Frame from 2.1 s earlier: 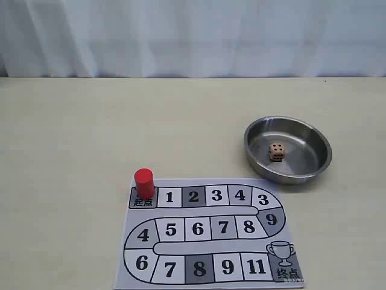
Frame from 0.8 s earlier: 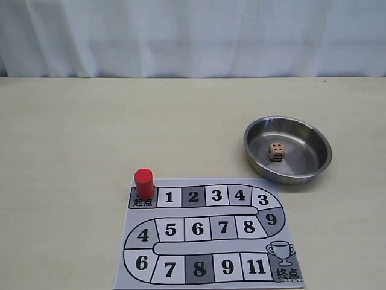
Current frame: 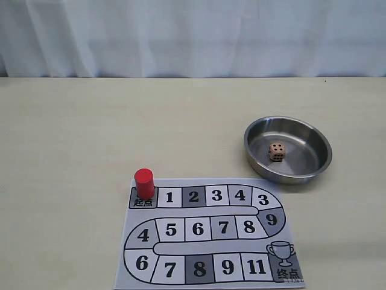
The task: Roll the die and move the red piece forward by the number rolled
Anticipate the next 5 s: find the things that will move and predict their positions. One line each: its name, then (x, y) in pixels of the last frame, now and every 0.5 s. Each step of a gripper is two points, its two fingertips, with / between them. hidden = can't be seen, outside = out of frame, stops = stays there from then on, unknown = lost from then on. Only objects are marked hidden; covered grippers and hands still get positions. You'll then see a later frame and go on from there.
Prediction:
wooden die: (277, 152) (277, 152) (277, 152) (277, 152) (277, 152) (277, 152) (297, 141) hidden hidden (179, 198) (169, 197)
robot's right gripper: outside (342, 90)/(375, 87) (283, 110)/(310, 106) (263, 129)/(288, 129) (267, 145)/(292, 143) (265, 153)/(290, 151) (272, 141)/(288, 140) (348, 156)/(369, 155) (313, 178)/(347, 180) (344, 196)/outside (345, 196)/outside

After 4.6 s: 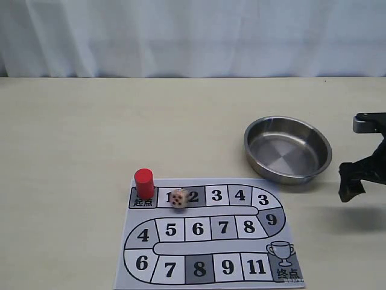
wooden die: (179, 198) (168, 197) (159, 197) (155, 200) (152, 202) stops
robot's right gripper: (345, 196)/outside (346, 196)/outside (352, 197)/outside (378, 200)/(381, 200) (349, 170)/(351, 170) (261, 172)/(262, 171) (199, 204)/(200, 203) (168, 213)/(170, 212) (166, 216)/(168, 215) stops

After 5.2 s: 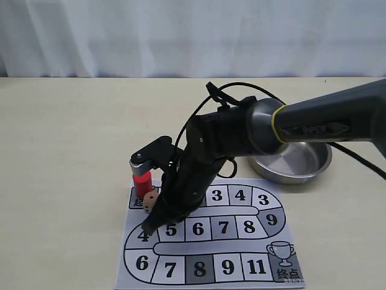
red cylindrical game piece: (142, 183) (142, 183) (142, 183) (142, 183) (143, 183) (150, 177) (168, 176) (171, 185) (170, 188) stops
robot's right gripper: (165, 222)/(172, 215) (149, 206)/(173, 186) (125, 164)/(152, 148) (123, 180)/(153, 162) (124, 188)/(154, 171) (131, 184)/(148, 174) (156, 177)/(173, 167) (157, 185)/(174, 175) (157, 190)/(175, 180) (153, 192)/(178, 178) (170, 157)/(193, 149)

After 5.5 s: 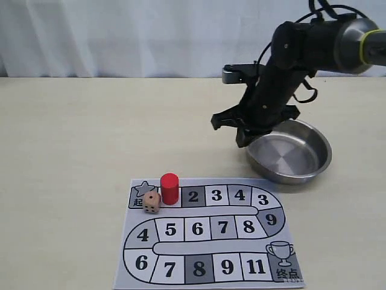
robot's right gripper: (240, 144)/(241, 143) (290, 138)/(292, 138) (313, 136)/(315, 136) (324, 139)/(327, 139) (377, 100)/(380, 100) outside outside outside outside outside outside

